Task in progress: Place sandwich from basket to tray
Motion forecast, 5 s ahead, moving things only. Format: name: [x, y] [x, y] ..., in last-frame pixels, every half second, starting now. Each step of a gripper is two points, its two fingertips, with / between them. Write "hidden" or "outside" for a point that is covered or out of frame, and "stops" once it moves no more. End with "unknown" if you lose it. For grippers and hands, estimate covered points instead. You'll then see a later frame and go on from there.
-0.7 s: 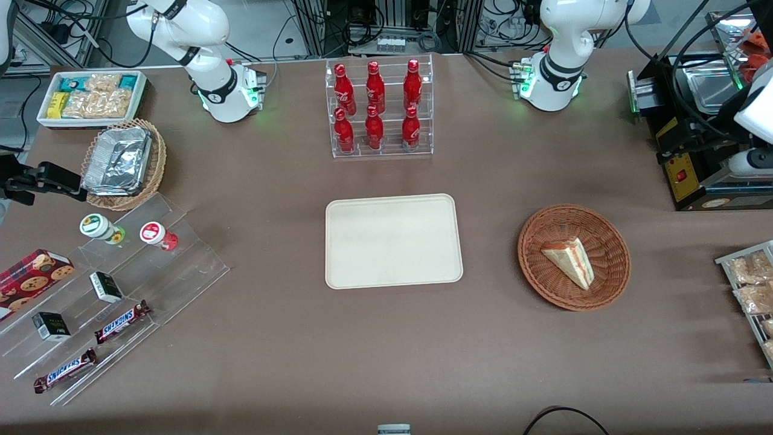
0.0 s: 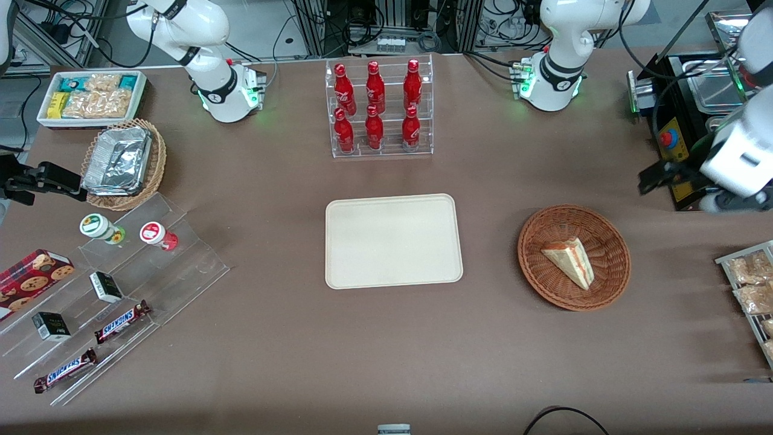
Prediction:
triangular sandwich: [570, 261] [570, 261] [570, 261] [570, 261] [570, 261] [570, 261] [573, 261] [548, 256] [495, 249] [427, 244] [394, 239]
gripper: [643, 189]/[691, 185] [605, 229]/[640, 215] [574, 242]/[603, 226] [568, 251]/[595, 234] [564, 256]/[590, 240] [558, 259]/[582, 244] [565, 256]/[573, 251] [562, 239]/[567, 237] [486, 225]/[493, 224] [421, 226]/[427, 226] [389, 221]/[394, 221]

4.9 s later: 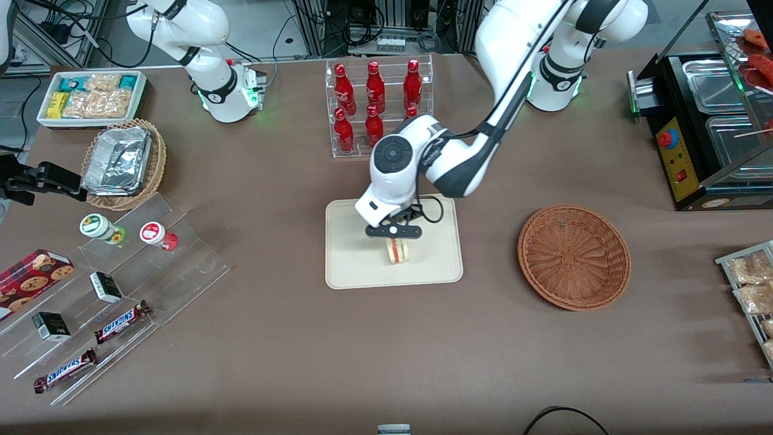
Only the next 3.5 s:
gripper: [393, 223]/[399, 223] [387, 222]/[392, 222] [379, 220]/[395, 221] [385, 215]/[420, 213] [465, 207]/[506, 196] [553, 201]/[599, 190] [634, 168]/[683, 159] [654, 145]/[704, 141]

